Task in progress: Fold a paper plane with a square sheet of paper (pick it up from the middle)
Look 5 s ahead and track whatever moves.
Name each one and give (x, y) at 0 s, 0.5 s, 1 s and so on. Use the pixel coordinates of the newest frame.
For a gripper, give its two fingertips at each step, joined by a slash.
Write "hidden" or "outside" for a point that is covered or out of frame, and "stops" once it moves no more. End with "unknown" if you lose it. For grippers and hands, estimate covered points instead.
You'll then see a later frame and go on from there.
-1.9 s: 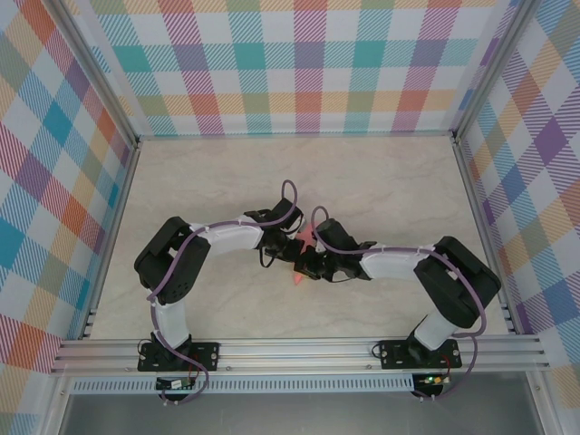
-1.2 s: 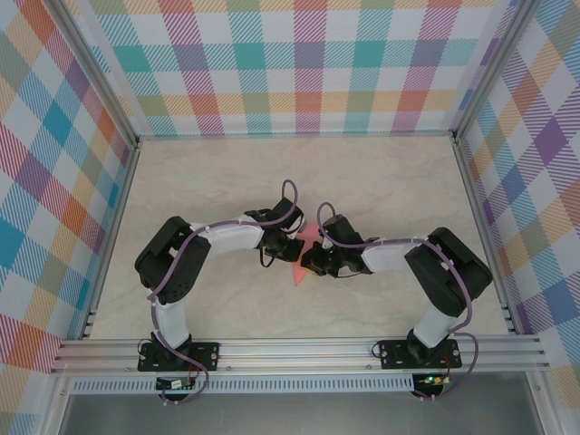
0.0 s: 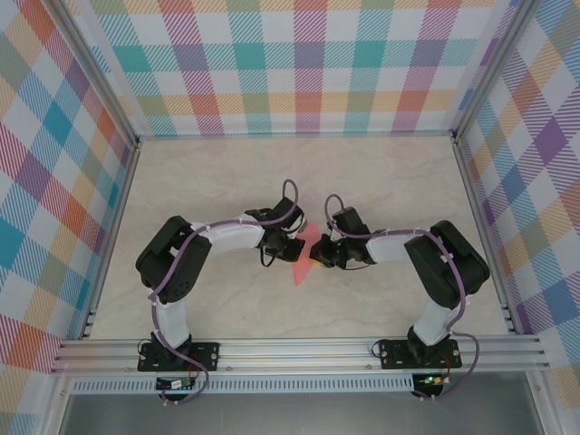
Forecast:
robot's left gripper: (295, 256)/(295, 256) (295, 256)/(295, 256) (295, 256)/(295, 256) (295, 256)/(295, 256) (295, 256)/(295, 256) (295, 255)/(295, 255) (282, 247)/(293, 249) (300, 263)/(306, 262) (305, 273)/(310, 271) (298, 278)/(303, 277) (290, 278)/(295, 277)
robot's right gripper: (310, 258)/(311, 258) (312, 245)/(314, 246) (317, 251)/(319, 252) (314, 246)/(315, 247) (313, 243)/(315, 244) (307, 256)/(308, 257) stops

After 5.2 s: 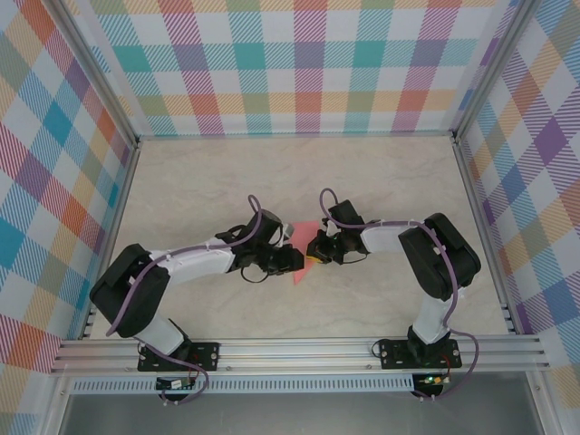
robot's left gripper: (299, 268)/(304, 267) (304, 275)/(309, 273) (294, 283)/(299, 282) (289, 279)/(295, 278) (299, 273)/(302, 272) (296, 273)/(298, 272) (296, 273)/(298, 273) (294, 274)/(296, 273) (287, 279)/(291, 278) (289, 263)/(295, 262) (287, 263)/(292, 262)
robot's right gripper: (307, 256)/(308, 257) (307, 256)/(308, 257) (306, 256)/(308, 257) (306, 257)/(307, 257) (306, 256)/(307, 257) (304, 251)/(305, 252) (308, 259)/(309, 259) (318, 247)/(319, 248) (317, 243)/(323, 247) (313, 253)/(321, 258) (312, 252)/(321, 259)

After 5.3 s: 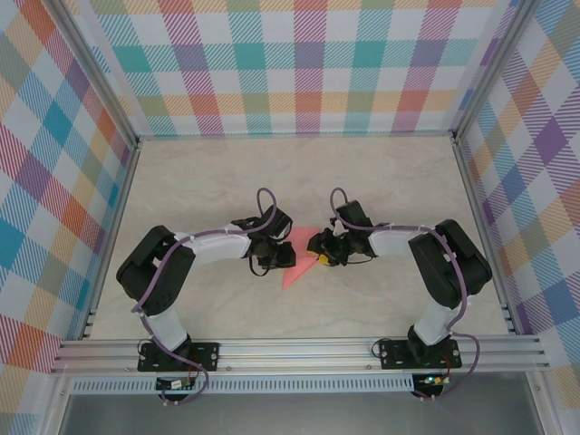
robot's left gripper: (287, 263)/(291, 263) (278, 254)/(291, 252) (286, 271)/(301, 273) (284, 271)/(298, 273) (283, 272)/(297, 275) (283, 273)/(298, 276) (283, 272)/(295, 274) (284, 273)/(293, 275) (287, 275)/(289, 275) (287, 272)/(287, 272) (295, 272)/(295, 272)
robot's right gripper: (307, 251)/(314, 257) (299, 239)/(306, 244) (298, 241)/(305, 246) (298, 241)/(305, 246) (298, 241)/(305, 246) (299, 242)/(304, 246) (299, 243)/(304, 247) (299, 243)/(304, 246) (299, 243)/(305, 247) (306, 235)/(316, 241) (312, 240)/(318, 244)

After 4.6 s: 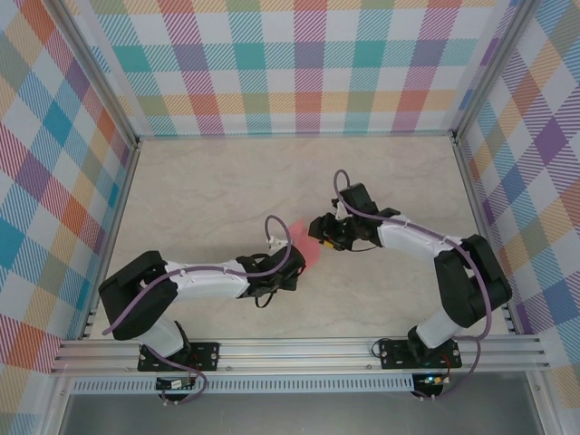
robot's right gripper: (309, 235)/(320, 241) (310, 242)/(315, 245) (299, 250)/(302, 252) (294, 245)/(297, 247) (294, 245)/(297, 246) (291, 247)/(293, 249) (291, 244)/(294, 246) (289, 243)/(292, 245) (291, 246)/(294, 248) stops

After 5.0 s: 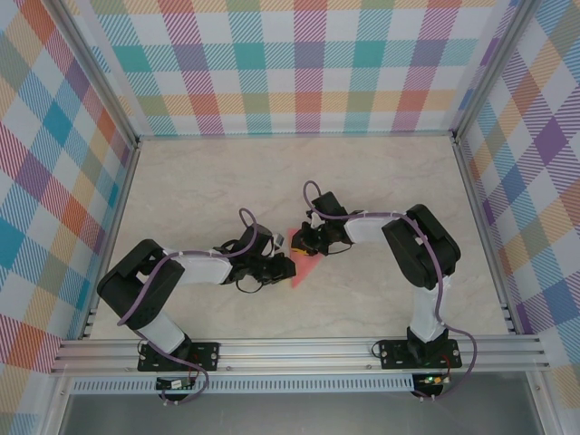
robot's left gripper: (292, 274)/(296, 273) (295, 275)/(295, 275) (295, 279)/(296, 278) (294, 282)/(295, 282) (285, 270)/(288, 269) (297, 268)/(299, 266) (298, 274)/(300, 272) (296, 280)/(299, 279) (293, 290)/(297, 289) (292, 278)/(296, 277) (300, 276)/(304, 274)

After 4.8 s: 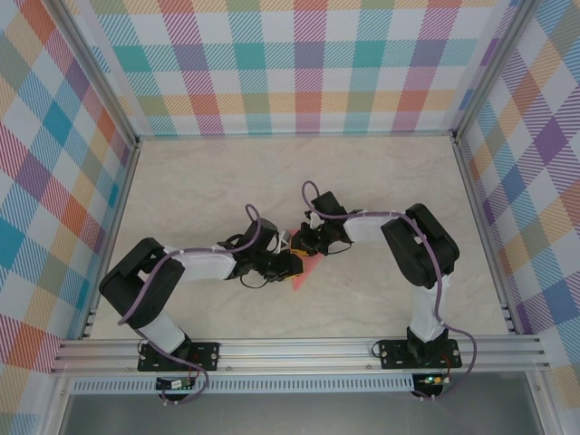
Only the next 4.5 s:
robot's left gripper: (301, 273)/(304, 272) (299, 281)/(303, 279) (298, 290)/(302, 289) (285, 289)/(289, 288) (276, 274)/(280, 272) (273, 270)/(277, 268) (282, 267)/(285, 266) (291, 266)/(294, 264) (290, 269)/(292, 268) (291, 269)/(292, 269)

